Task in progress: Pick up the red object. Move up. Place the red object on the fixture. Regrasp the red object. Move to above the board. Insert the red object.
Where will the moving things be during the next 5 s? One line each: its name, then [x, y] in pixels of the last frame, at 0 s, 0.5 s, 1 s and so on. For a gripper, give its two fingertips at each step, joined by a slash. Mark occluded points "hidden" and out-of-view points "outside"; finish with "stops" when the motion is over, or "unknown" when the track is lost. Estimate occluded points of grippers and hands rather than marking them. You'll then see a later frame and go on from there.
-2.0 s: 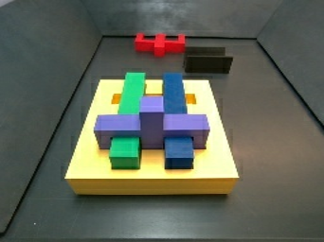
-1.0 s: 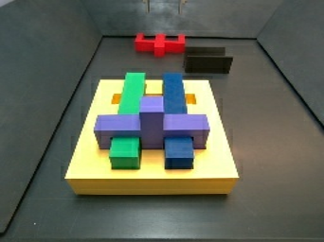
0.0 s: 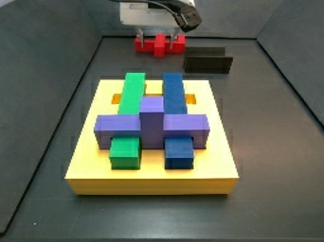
red three-pronged block: [160, 45] [160, 45] [160, 45] [157, 43] [155, 42] [156, 42] [156, 41] [154, 28] [163, 17] [174, 12] [186, 12]
white two-finger robot gripper: [142, 47]/[171, 48] [141, 51]/[170, 52] [140, 51]/[168, 53] [147, 52]/[163, 53] [148, 51]/[161, 52] [149, 51]/[162, 52] [149, 49]/[162, 50] [147, 35]/[161, 35] [155, 22]/[170, 23] [166, 16]/[181, 17] [179, 12]/[195, 13]

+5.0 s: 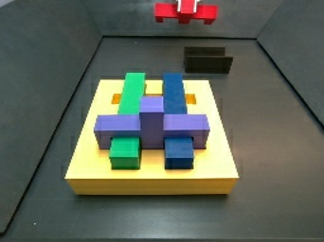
red three-pronged block: [186, 12] [195, 20] [203, 30] [211, 42] [210, 45] [208, 48] stops
white two-finger robot gripper: [179, 12]/[195, 13] [189, 18]/[205, 19] [197, 29]/[214, 29] [206, 41]/[224, 41] [200, 45]/[225, 44] [195, 49]/[226, 47] [192, 52]/[227, 50] [191, 50]/[227, 49] [194, 42]/[231, 45] outside outside

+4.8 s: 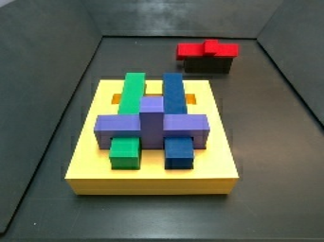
red three-pronged block: [208, 50] [208, 50] [208, 50] [208, 50] [208, 50] [207, 49] [206, 49] [207, 47] [209, 36] [212, 14] hidden
white two-finger robot gripper: outside outside outside outside [192, 45]/[226, 46] [198, 47]/[220, 48] [202, 48]/[217, 49] [202, 46]/[218, 47] [205, 34]/[221, 35] outside outside

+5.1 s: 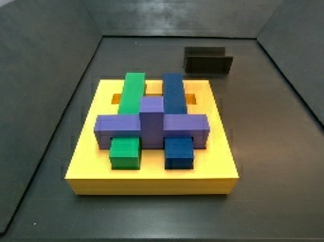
red three-pronged block: hidden hidden [157, 0] [157, 1] [161, 3] [160, 16] [151, 43] [151, 59] [150, 73] [151, 74] [156, 74]
white two-finger robot gripper: outside outside outside outside outside outside [138, 26]/[164, 26] [138, 44]/[163, 44] [137, 60]/[161, 60] [139, 62]/[163, 62] [143, 62]/[168, 62]

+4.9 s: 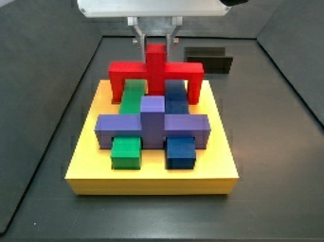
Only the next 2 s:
red three-pronged block: [156, 74] [154, 74] [152, 75] [151, 77] [154, 83]
white two-finger robot gripper: [144, 62]/[168, 62] [142, 62]/[166, 62] [139, 63]/[163, 63] [139, 65]/[163, 65] [142, 72]/[166, 72]

